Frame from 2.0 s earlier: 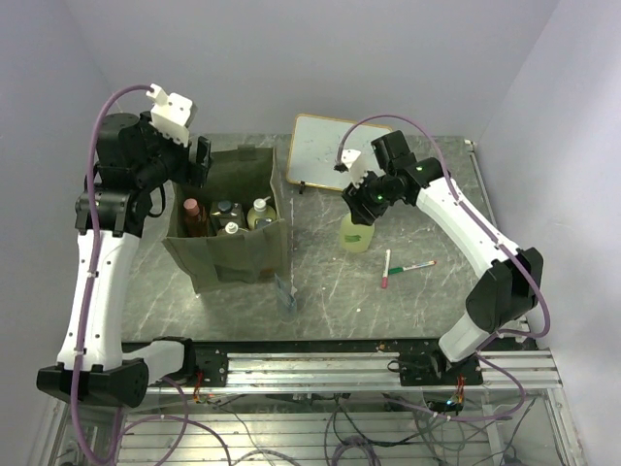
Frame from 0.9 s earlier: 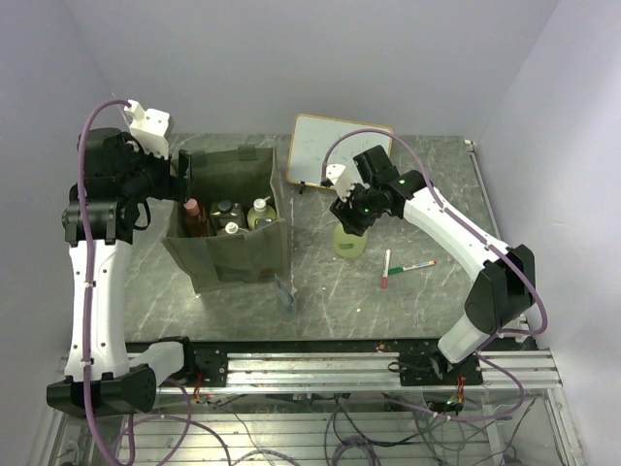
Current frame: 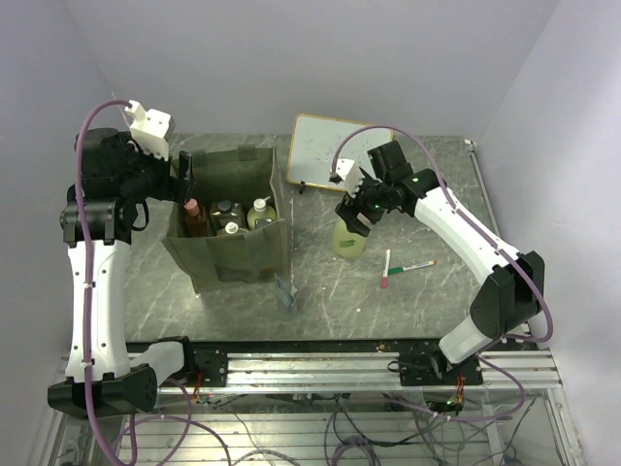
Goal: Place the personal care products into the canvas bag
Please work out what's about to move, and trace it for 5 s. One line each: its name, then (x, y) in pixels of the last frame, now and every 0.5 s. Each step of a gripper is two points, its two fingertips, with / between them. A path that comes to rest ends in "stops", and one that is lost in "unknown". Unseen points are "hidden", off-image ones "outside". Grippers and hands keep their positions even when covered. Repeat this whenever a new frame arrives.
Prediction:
pale green pump bottle: (349, 235) (349, 235) (350, 234) (351, 234) (351, 212) (346, 205) (334, 233) (328, 249) stops
robot's left gripper: (159, 166)/(195, 178) (159, 166)/(195, 178) (159, 166)/(194, 178) (156, 166)/(192, 178) (153, 174)/(188, 186) (163, 158)/(193, 172) (195, 146)/(222, 164) (217, 138)/(242, 160) (240, 137)/(262, 162) (287, 148)/(301, 176) (333, 193)/(333, 225)
robot's right gripper: (349, 229)/(361, 205) (349, 228)/(360, 206) (349, 227)/(357, 211) (350, 225)/(357, 212) (349, 205)/(357, 191) (342, 174)/(351, 159) (327, 223)/(333, 209) (325, 240)/(330, 226) (326, 243)/(334, 218) (366, 207)/(385, 182) (415, 187)/(443, 175)

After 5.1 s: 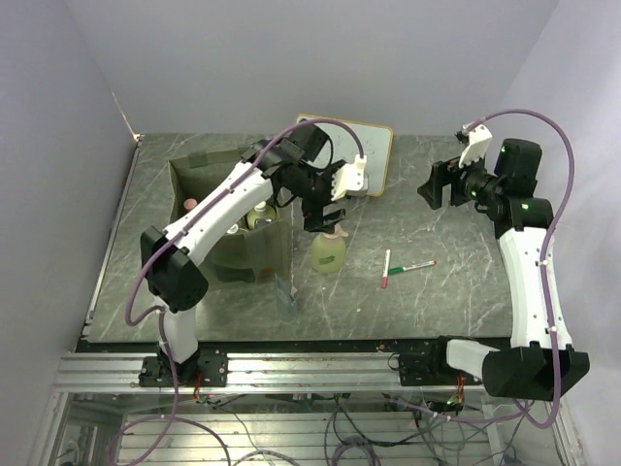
pale green pump bottle: (328, 249) (328, 249) (328, 249) (328, 249) (328, 249) (328, 249) (328, 249) (328, 249) (328, 234) (328, 213) (277, 186)
robot's left gripper: (336, 200)/(334, 232) (339, 221)/(333, 250) (340, 225)/(335, 251) (341, 230)/(336, 252) (339, 228)/(334, 252) (338, 230)/(333, 251) (337, 230)/(333, 248) (337, 232)/(333, 248) (337, 229)/(335, 246) (336, 194)/(333, 216) (295, 147)/(299, 173)
robot's right gripper: (419, 189)/(446, 177) (420, 194)/(446, 184) (420, 195)/(447, 186) (420, 195)/(447, 186) (420, 195)/(446, 186) (420, 196)/(446, 186) (419, 196)/(445, 186) (420, 196)/(445, 186) (419, 196)/(445, 187) (411, 189)/(436, 176) (385, 175)/(408, 158)

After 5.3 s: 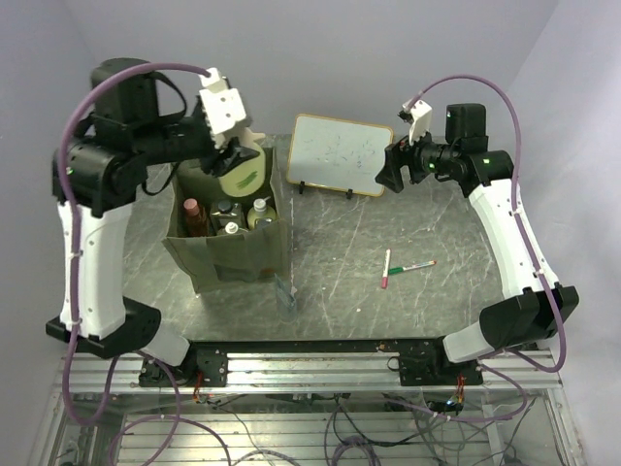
pale green pump bottle: (242, 168) (213, 194) (206, 213) (204, 224) (205, 231) (206, 238) (207, 245) hidden hidden hidden hidden
robot's left gripper: (251, 126)/(260, 153) (213, 147)/(226, 169) (210, 173)/(221, 193) (205, 189)/(214, 208) (206, 197)/(214, 215) (208, 209)/(215, 227) (209, 219)/(215, 235) (211, 226)/(214, 243) (214, 232)/(217, 249) (215, 237)/(218, 253) (215, 237)/(220, 257)
robot's right gripper: (376, 179)/(398, 161) (369, 181)/(389, 163) (362, 186)/(381, 167) (360, 191)/(378, 172) (359, 193)/(377, 174) (358, 195)/(376, 176) (358, 197)/(376, 178) stops

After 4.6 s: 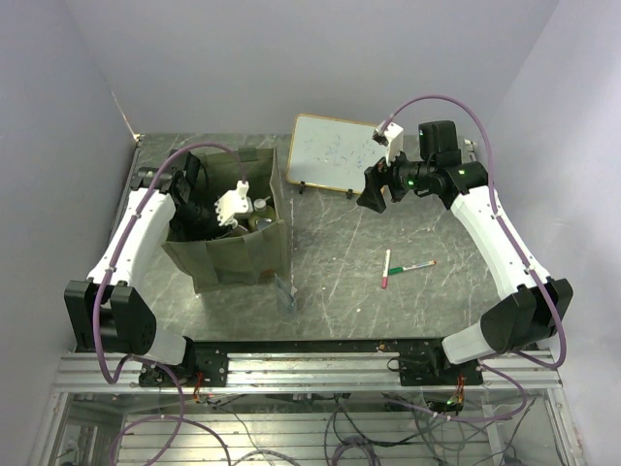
robot's left gripper: (215, 237)/(218, 253) (215, 236)/(221, 258) (212, 229)/(220, 256) (210, 205)/(222, 236) (209, 200)/(223, 232) (207, 196)/(222, 230) (209, 193)/(224, 227) (232, 200)/(242, 235) (273, 227)/(269, 262) (299, 262)/(283, 292) (290, 285)/(277, 306)
robot's right gripper: (358, 201)/(375, 182) (359, 201)/(378, 181) (358, 196)/(377, 175) (355, 196)/(374, 176) (354, 190)/(374, 170) (355, 183)/(379, 161) (357, 179)/(383, 158) (358, 178)/(386, 158) (363, 178)/(392, 159) (377, 182)/(408, 162) (394, 186)/(427, 169)

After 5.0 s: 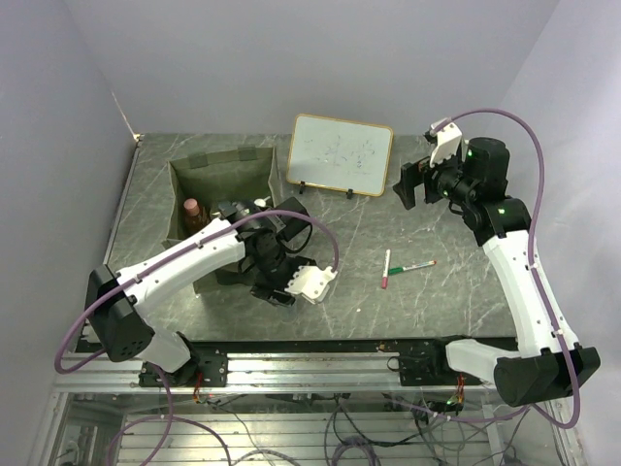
grey squeeze tube: (286, 298) (287, 298) (301, 290) (328, 244) (319, 187) (276, 172) (235, 173) (227, 183) (223, 192) stops
robot's left gripper: (291, 284)/(277, 306) (288, 290)/(284, 297) (297, 283)/(297, 283) (319, 239)/(319, 239) (307, 180)/(307, 180) (233, 141)/(233, 141) (215, 168)/(215, 168) (217, 180)/(217, 180) (213, 184)/(213, 184) (222, 185)/(222, 185) (221, 177)/(221, 177)
robot's right gripper: (395, 186)/(427, 169) (393, 187)/(425, 171) (392, 188)/(424, 171) (392, 188)/(423, 172) (391, 188)/(423, 172) (389, 188)/(420, 172) stops

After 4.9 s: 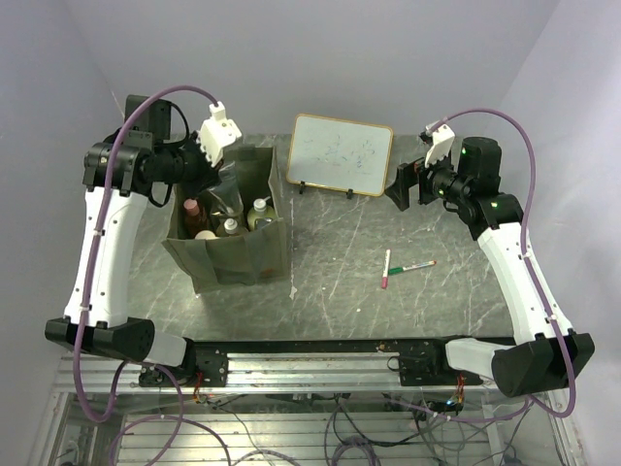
grey squeeze tube: (227, 191) (230, 202) (233, 214) (238, 215) (241, 218) (246, 226) (247, 233) (249, 239) stops
robot's left gripper: (222, 180)/(222, 180) (222, 185)/(222, 185) (227, 204)/(227, 204) (233, 204)/(233, 204) (239, 206)/(239, 206) (242, 218)/(242, 218) (243, 225)/(243, 225) (243, 231)/(243, 231) (243, 236)/(243, 236) stops

